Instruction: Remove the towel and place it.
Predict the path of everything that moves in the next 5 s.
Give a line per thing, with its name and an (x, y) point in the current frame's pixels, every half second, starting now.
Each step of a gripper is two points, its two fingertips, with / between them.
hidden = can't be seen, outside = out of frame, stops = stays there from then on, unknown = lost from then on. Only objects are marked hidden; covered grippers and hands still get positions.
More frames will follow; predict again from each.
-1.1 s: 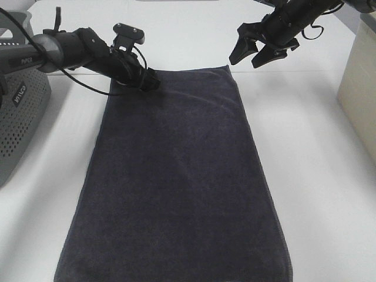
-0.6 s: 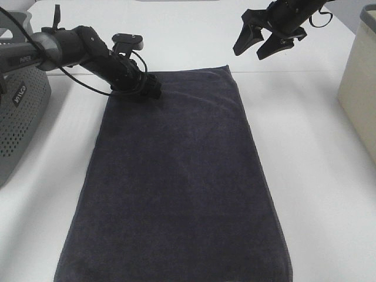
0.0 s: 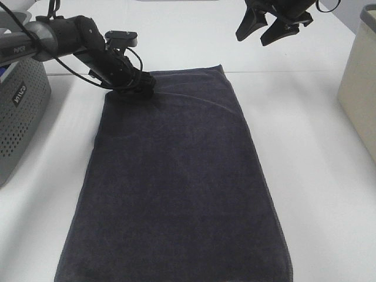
left gripper: (145, 98)/(153, 93) (147, 76)/(155, 72) (147, 89)/(157, 83) (141, 72)/(150, 61) (135, 55)/(143, 39) (130, 39)/(137, 19) outside outside outside outside outside
right gripper: (239, 41)/(263, 45) (240, 33)/(265, 38) (241, 35)/(267, 39) outside outside outside outside outside outside outside outside

